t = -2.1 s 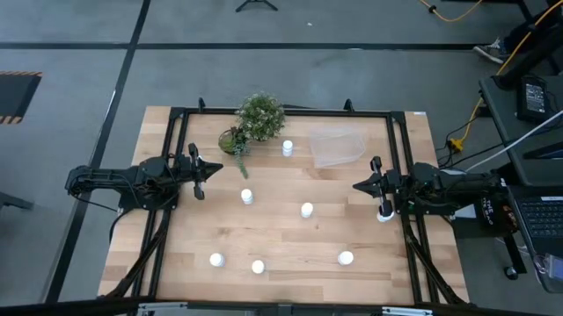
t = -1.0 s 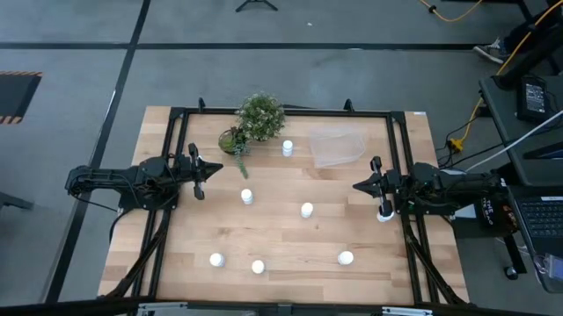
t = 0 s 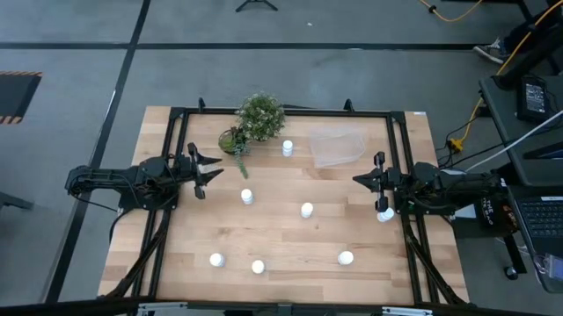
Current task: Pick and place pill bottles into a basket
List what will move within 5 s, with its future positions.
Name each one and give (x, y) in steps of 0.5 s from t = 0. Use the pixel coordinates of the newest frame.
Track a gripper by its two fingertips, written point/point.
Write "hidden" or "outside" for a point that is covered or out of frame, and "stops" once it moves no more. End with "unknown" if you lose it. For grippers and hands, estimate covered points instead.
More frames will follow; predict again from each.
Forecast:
robot's left gripper: (222, 161)/(224, 170) (219, 153)/(224, 164) (212, 140)/(220, 149) (207, 140)/(218, 147) (198, 151)/(209, 156) (188, 157)/(199, 163) (194, 158)/(205, 163) (193, 157)/(204, 162) (192, 158)/(203, 163) (195, 159)/(205, 164) (196, 162)/(207, 167)

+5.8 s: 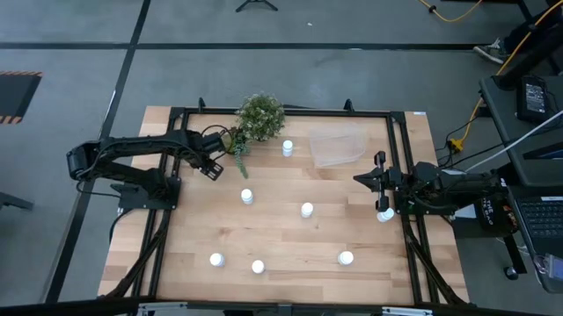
white pill bottle: hidden hidden hidden (257, 160) (264, 152) (266, 158) (267, 172) (267, 174) stops
robot's left gripper: (203, 164)/(209, 169) (219, 164)/(223, 170) (237, 162)/(240, 169) (250, 159)/(252, 167) (261, 146)/(263, 154) (264, 154)/(265, 162) (265, 165)/(265, 173) (264, 168)/(263, 176) (264, 168)/(263, 176) (265, 169)/(264, 177) (269, 170)/(267, 179)
robot's right gripper: (354, 179)/(354, 178) (354, 174)/(354, 174) (354, 174)/(354, 174) (354, 171)/(354, 171) (344, 175)/(344, 175) (319, 178)/(319, 178) (300, 183)/(300, 177) (285, 183)/(284, 168) (273, 184)/(273, 169) (271, 182)/(272, 167) (269, 182)/(270, 168)

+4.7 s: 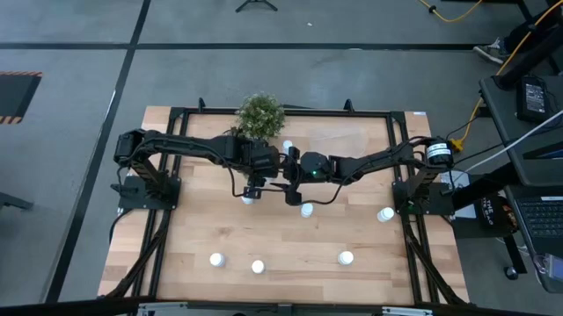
white pill bottle: (267, 178) (267, 176) (267, 176) (267, 176) (269, 176) (272, 176) (278, 170) (280, 164) (307, 147) (321, 141) (324, 139)
robot's left gripper: (267, 170)/(265, 179) (270, 169)/(269, 178) (270, 170)/(268, 179) (269, 170)/(268, 179) (266, 167)/(263, 179) (257, 157)/(255, 168) (246, 154)/(246, 157) (236, 165)/(236, 165) stops
robot's right gripper: (271, 183)/(271, 168) (269, 182)/(270, 168) (269, 182)/(270, 168) (268, 182)/(269, 171) (268, 181)/(268, 171) (270, 184)/(270, 174) (277, 177)/(276, 167) (279, 170)/(279, 160) (304, 152)/(307, 143) (319, 147)/(324, 139) (319, 142)/(325, 136)

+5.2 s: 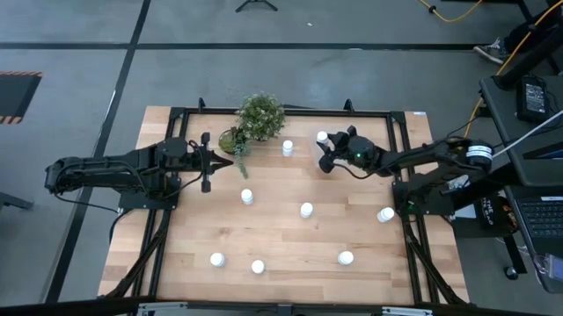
robot's right gripper: (317, 142)/(323, 136) (319, 141)/(325, 135) (321, 141)/(327, 136) (321, 140)/(327, 135) (316, 139)/(322, 135) (315, 141)/(323, 134) (314, 139)/(323, 132) (315, 130)/(324, 122) (316, 146)/(318, 142) (314, 181)/(314, 181) (318, 195)/(318, 194)

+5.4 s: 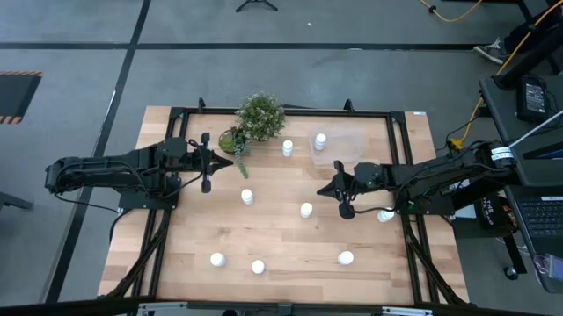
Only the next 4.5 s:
robot's right gripper: (317, 194)/(317, 193) (320, 204)/(318, 198) (321, 207)/(319, 198) (319, 209)/(316, 198) (318, 212)/(314, 196) (311, 216)/(308, 200) (308, 217)/(306, 201) (307, 217)/(304, 202) (306, 214)/(305, 205) (306, 211)/(304, 202)

